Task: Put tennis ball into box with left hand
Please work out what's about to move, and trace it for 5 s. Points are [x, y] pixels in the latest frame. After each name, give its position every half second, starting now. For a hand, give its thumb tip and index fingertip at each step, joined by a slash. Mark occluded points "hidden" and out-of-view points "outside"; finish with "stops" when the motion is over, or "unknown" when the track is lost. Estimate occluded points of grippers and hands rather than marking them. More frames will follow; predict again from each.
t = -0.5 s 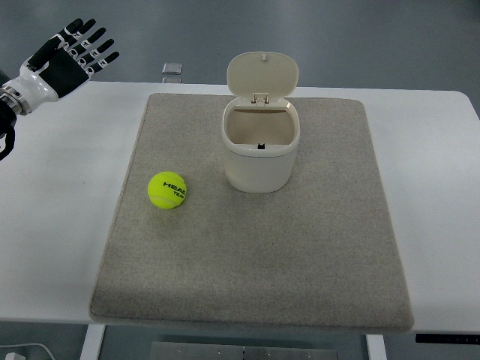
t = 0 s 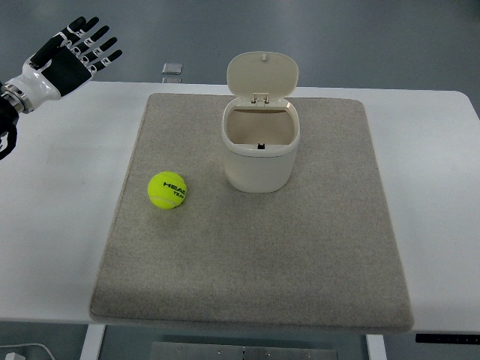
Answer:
yellow tennis ball: [167, 191] [167, 191] [167, 191] [167, 191] [167, 191] [167, 191] [167, 191] [167, 191] [167, 191] [167, 192] [170, 179]
black and white robot hand: [61, 38]/[83, 19] [62, 53]/[85, 30] [64, 67]/[87, 41] [75, 91]/[99, 58] [99, 128]/[128, 85] [124, 166]/[157, 111] [136, 186]/[174, 131] [143, 199]/[186, 152] [152, 208]/[194, 172] [155, 209]/[189, 184] [159, 198]/[191, 173]

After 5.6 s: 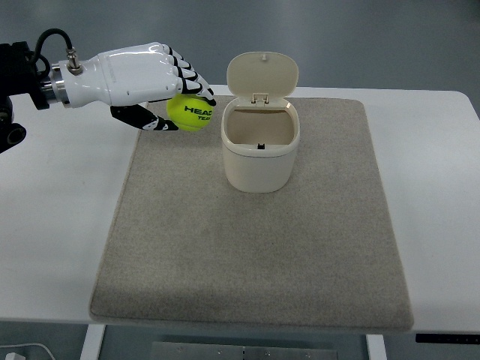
yellow tennis ball: [190, 110] [230, 116] [241, 130] [251, 145] [263, 146] [268, 142] stops
black and white robot hand: [177, 128]/[215, 104] [215, 129]/[255, 118] [220, 131]/[270, 115] [226, 132]/[284, 112] [197, 139]/[259, 106] [167, 135]/[205, 71] [137, 113]/[165, 48] [100, 86]/[134, 44] [76, 64]/[115, 36] [76, 61]/[116, 35] [83, 70]/[121, 45]

